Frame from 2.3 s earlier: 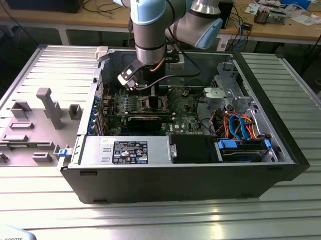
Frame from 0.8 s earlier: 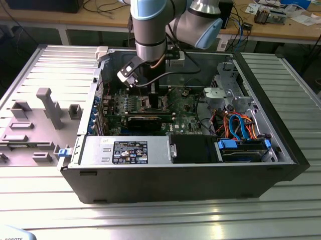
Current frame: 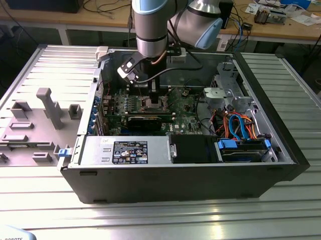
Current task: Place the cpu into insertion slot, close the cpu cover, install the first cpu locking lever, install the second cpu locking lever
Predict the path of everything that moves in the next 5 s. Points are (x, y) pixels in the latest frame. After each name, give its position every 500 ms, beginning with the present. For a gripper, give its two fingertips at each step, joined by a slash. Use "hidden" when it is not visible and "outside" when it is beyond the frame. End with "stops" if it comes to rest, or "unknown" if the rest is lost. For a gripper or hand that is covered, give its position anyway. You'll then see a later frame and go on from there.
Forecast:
gripper: (155, 103)/(154, 98) (154, 98)/(154, 98) stops

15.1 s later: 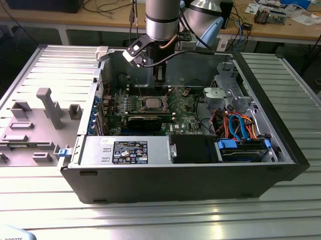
gripper: (158, 91)/(158, 90) (159, 91)/(159, 90) (162, 91)/(162, 90) (162, 91)/(162, 90) (162, 91)/(162, 90) (162, 91)/(162, 90) (163, 91)/(163, 90) (163, 89)/(163, 89) (163, 87)/(163, 87) stops

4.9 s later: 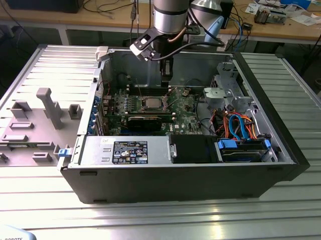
gripper: (164, 86)/(164, 86) (167, 86)/(167, 86) (168, 86)/(168, 86) (168, 86)/(168, 86) (168, 86)/(168, 86) (169, 86)/(169, 86) (170, 86)/(170, 86) (170, 86)/(170, 86) (171, 86)/(171, 86) (174, 86)/(174, 86) (175, 86)/(175, 86)

